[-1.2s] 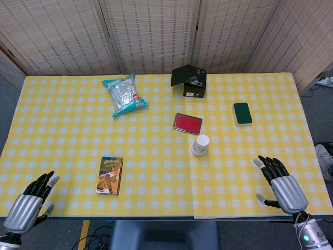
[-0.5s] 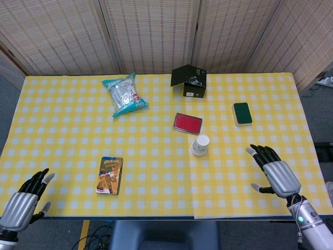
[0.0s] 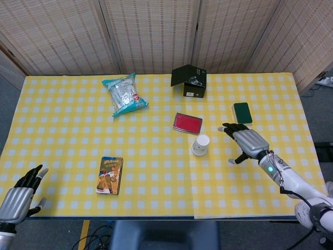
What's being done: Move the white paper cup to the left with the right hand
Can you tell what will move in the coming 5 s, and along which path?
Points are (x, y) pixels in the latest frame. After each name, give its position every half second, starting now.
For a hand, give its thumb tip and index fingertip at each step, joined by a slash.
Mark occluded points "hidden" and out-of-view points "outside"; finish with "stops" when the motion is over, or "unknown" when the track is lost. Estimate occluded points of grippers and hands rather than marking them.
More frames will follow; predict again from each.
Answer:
white paper cup: (200, 144) (200, 144) (200, 144) (200, 144) (199, 142) (194, 137) (184, 139) (173, 147) (176, 146) stops
left robot hand: (45, 198)/(48, 169) (41, 196)/(42, 166) (38, 195)/(38, 165) (37, 194)/(37, 165) (38, 195)/(39, 165) (40, 195)/(41, 166) (38, 196)/(39, 166) (35, 196)/(34, 166) (34, 196)/(33, 166) (35, 196)/(35, 166) (40, 194)/(41, 166)
right robot hand: (228, 160)/(218, 129) (216, 152)/(206, 126) (209, 150)/(199, 130) (206, 148)/(198, 132) (206, 146)/(198, 131) (201, 142)/(194, 126) (191, 144)/(183, 129) (178, 152)/(170, 137) (181, 151)/(173, 136) (187, 151)/(172, 121) (210, 158)/(198, 122)

